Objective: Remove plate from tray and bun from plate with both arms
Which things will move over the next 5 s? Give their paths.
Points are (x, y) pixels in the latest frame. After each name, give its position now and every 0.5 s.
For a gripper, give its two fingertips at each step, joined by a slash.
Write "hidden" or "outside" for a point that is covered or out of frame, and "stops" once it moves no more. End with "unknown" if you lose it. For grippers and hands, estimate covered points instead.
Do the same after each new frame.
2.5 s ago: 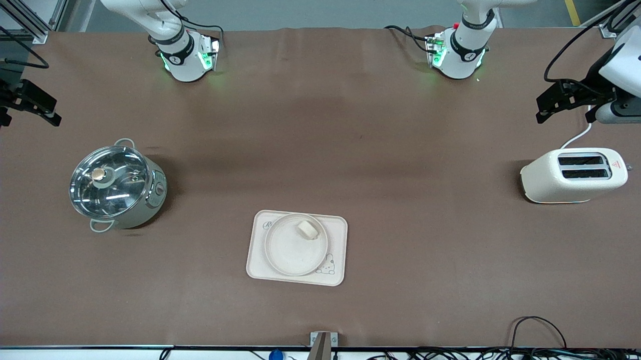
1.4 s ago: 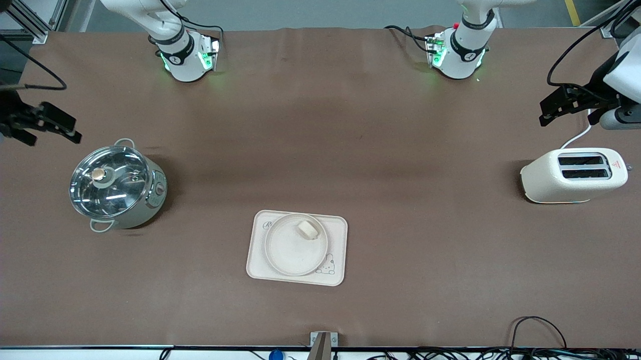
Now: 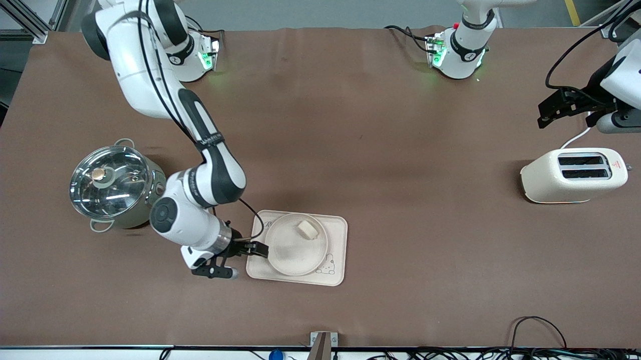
round cream plate: (296, 244) (296, 244) (297, 245) (300, 251) (304, 245) (306, 222) (306, 167) (294, 156) (308, 166) (312, 169) (312, 169)
small pale bun: (307, 230) (307, 230) (308, 231) (314, 239) (320, 238) (321, 212) (320, 158) (307, 148) (321, 158) (327, 162) (327, 162)
robot's left gripper: (541, 125)/(585, 123) (540, 125)/(584, 124) (540, 125)/(584, 124) (538, 125)/(582, 124) (539, 125)/(583, 124) (538, 125)/(582, 124) (537, 125)/(582, 124) (537, 126)/(581, 125) (533, 130)/(577, 129) (516, 139)/(558, 141) (443, 156)/(482, 160)
robot's right gripper: (240, 253)/(265, 255) (257, 257)/(276, 258) (262, 254)/(278, 254) (271, 254)/(274, 253) (275, 248)/(276, 248) (276, 228)/(277, 228) (278, 175)/(279, 174) (267, 163)/(268, 162) (285, 171)/(286, 171) (281, 179)/(293, 175) (267, 181)/(286, 175)

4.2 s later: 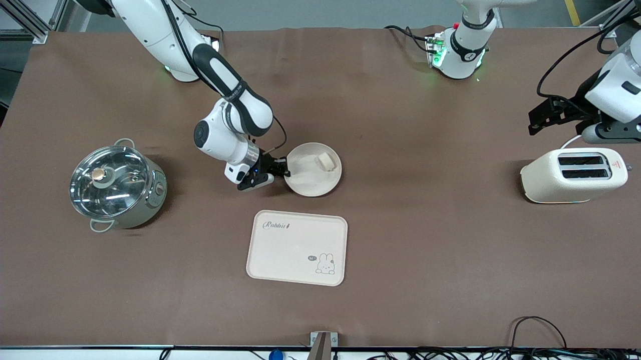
robot's left gripper: (531, 132)/(575, 131) (492, 146)/(534, 149) (422, 162)/(459, 165) (365, 171)/(398, 171) (325, 174)/(353, 168) (315, 166)/(339, 155) (314, 165)/(334, 155) (316, 167)/(332, 158) (319, 165)/(330, 160) (319, 169)/(324, 167) (359, 202)/(364, 198)
robot's right gripper: (286, 175)/(289, 174) (276, 180)/(292, 174) (259, 179)/(278, 174) (211, 186)/(232, 180) (125, 191)/(156, 185) (57, 176)/(97, 174) (1, 128)/(45, 129) (3, 115)/(46, 117) (12, 120)/(54, 122) stops

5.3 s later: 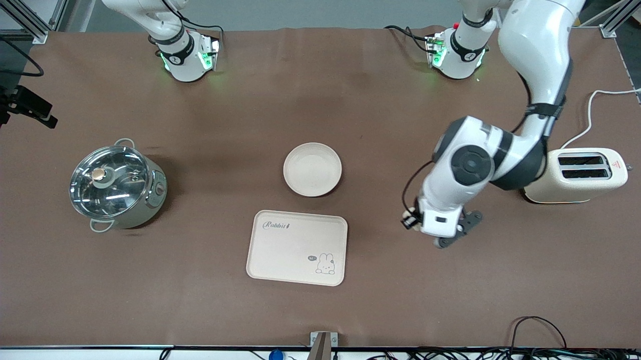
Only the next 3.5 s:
small pale bun: (412, 216) (448, 225) (457, 230) stops
robot's left gripper: (412, 222)/(418, 218) (448, 230)/(454, 226) (450, 237)/(463, 227) (448, 245)/(472, 229) (506, 224)/(542, 213) (545, 168)/(588, 162) (546, 136)/(591, 136) (538, 118)/(582, 118)

